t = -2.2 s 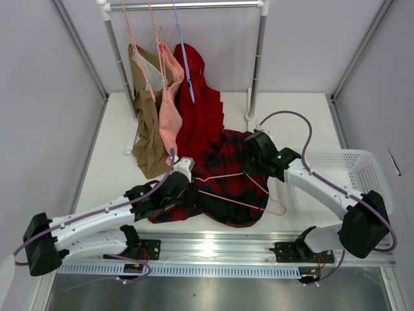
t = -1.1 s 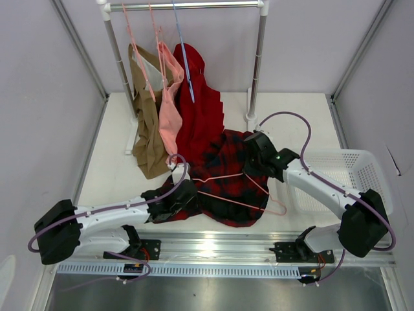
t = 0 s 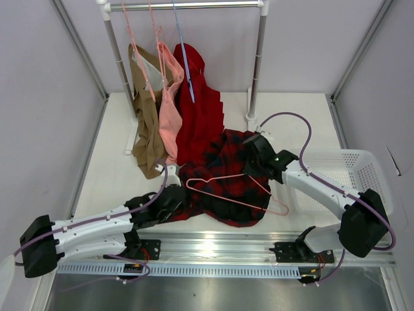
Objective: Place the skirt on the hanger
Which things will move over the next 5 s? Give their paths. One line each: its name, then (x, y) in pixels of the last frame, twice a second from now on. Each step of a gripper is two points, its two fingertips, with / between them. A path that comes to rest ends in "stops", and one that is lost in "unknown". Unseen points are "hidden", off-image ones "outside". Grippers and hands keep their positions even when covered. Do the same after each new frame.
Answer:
robot's left gripper: (191, 195)/(191, 195) (187, 192)/(187, 192) (192, 196)/(196, 196) (193, 202)/(199, 202) (196, 202)/(200, 202) (198, 202)/(198, 202) (190, 196)/(190, 196) (186, 193)/(186, 193) (186, 191)/(186, 191) (190, 189)/(190, 189) (195, 186)/(195, 186)

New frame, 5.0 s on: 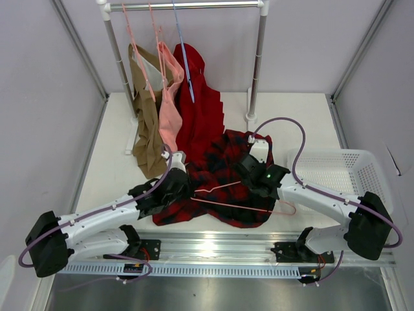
pink wire hanger: (246, 195) (245, 195) (245, 194) (245, 194) (245, 194) (245, 194) (245, 194) (245, 194) (245, 194) (243, 192) (239, 186)
robot's left gripper: (195, 186)/(195, 186) (182, 189)/(189, 188) (179, 200)/(188, 196) (186, 199)/(192, 197) (189, 198)/(190, 198) (189, 195)/(189, 195) (188, 193)/(188, 193) (188, 189)/(188, 189) (189, 187)/(189, 187) (197, 181)/(197, 181) (199, 180)/(199, 180)
robot's right gripper: (248, 175)/(250, 175) (248, 173)/(250, 174) (248, 173)/(250, 173) (248, 173)/(250, 173) (248, 173)/(250, 173) (248, 173)/(250, 173) (248, 173)/(250, 173) (249, 174)/(251, 174) (248, 174)/(250, 174) (248, 173)/(250, 173) (244, 166)/(246, 166)

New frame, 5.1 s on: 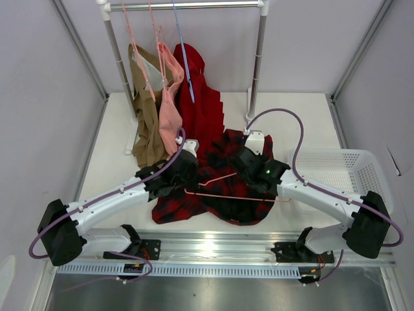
red plaid skirt: (221, 182) (220, 181) (219, 181) (218, 180) (214, 176) (207, 174) (207, 170) (207, 167) (207, 168) (206, 169) (207, 161)
pink wire hanger: (238, 185) (233, 182) (229, 181) (225, 173) (222, 157) (224, 128) (219, 122) (219, 119) (220, 119) (214, 119) (207, 105)
robot's left gripper: (199, 180)/(199, 180) (199, 180)/(199, 180) (200, 178)/(203, 179) (193, 162)/(206, 165) (192, 141)/(208, 149) (201, 119)/(217, 131) (215, 107)/(223, 115) (218, 110)/(225, 117) (223, 114)/(223, 114) (217, 113)/(217, 113) (205, 104)/(205, 104)
robot's right gripper: (243, 166)/(245, 166) (235, 162)/(237, 162) (233, 161)/(235, 161) (231, 153)/(233, 153) (229, 138)/(231, 138) (229, 108)/(231, 107) (225, 98)/(227, 97) (225, 93)/(228, 92) (225, 94)/(227, 93) (212, 101)/(230, 95) (229, 93)/(258, 89)

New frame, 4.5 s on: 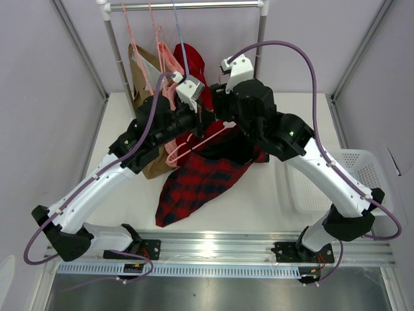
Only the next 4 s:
red plaid skirt: (206, 170) (207, 162) (212, 130) (219, 115) (218, 113) (219, 115) (219, 118) stops
pink wire hanger: (215, 119) (207, 107) (206, 75) (216, 58) (210, 51) stops
robot's left gripper: (217, 114)/(217, 114) (206, 105)/(206, 105) (201, 67)/(201, 67) (217, 49)/(217, 49) (209, 45)/(209, 45) (209, 45)/(209, 45) (211, 52)/(213, 52) (184, 48)/(210, 48) (157, 131)/(181, 136)
robot's right gripper: (213, 100)/(229, 95) (226, 95)/(255, 90) (260, 77)/(290, 81) (263, 78)/(293, 82) (273, 81)/(302, 85) (273, 85)/(301, 89) (270, 91)/(297, 95) (268, 103)/(296, 106) (264, 138)/(290, 140)

